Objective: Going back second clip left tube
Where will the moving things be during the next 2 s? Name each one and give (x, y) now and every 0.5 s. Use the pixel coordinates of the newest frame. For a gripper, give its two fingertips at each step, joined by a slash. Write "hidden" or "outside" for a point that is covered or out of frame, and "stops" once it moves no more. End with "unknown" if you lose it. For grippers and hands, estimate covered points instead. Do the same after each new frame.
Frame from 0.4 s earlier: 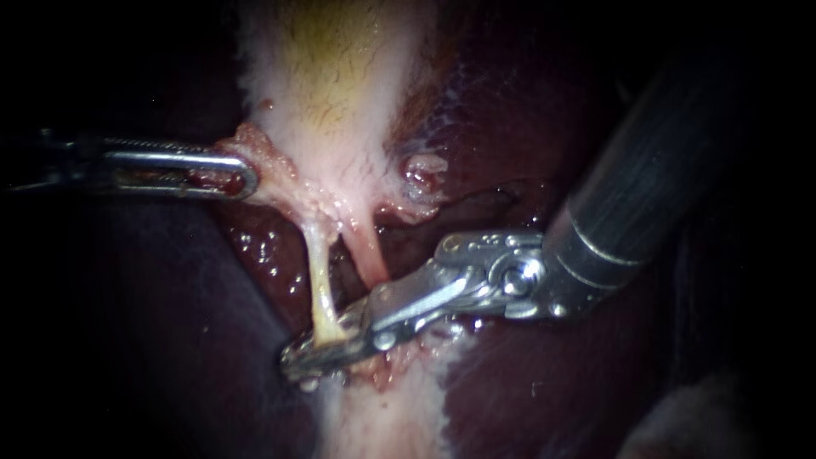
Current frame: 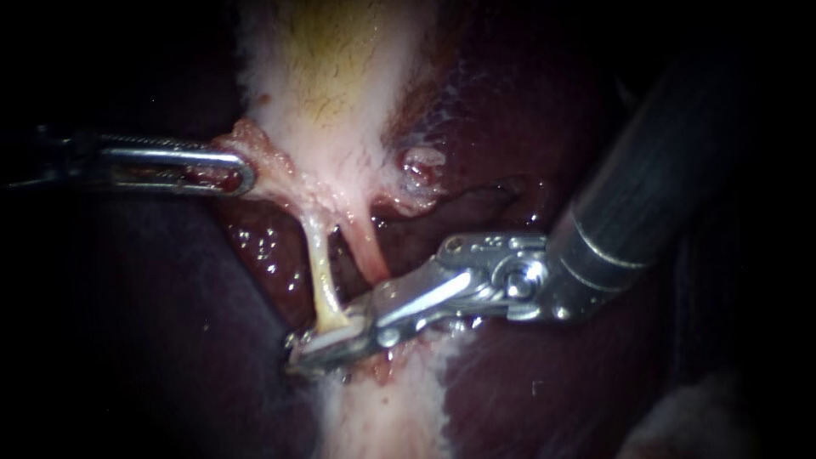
white surgical clip: (326, 339) (338, 300) stops
right gripper: (288, 370)/(287, 343) (292, 348)/(305, 289) (306, 321)/(326, 251) (399, 335)/(396, 259) (486, 289)/(486, 207)

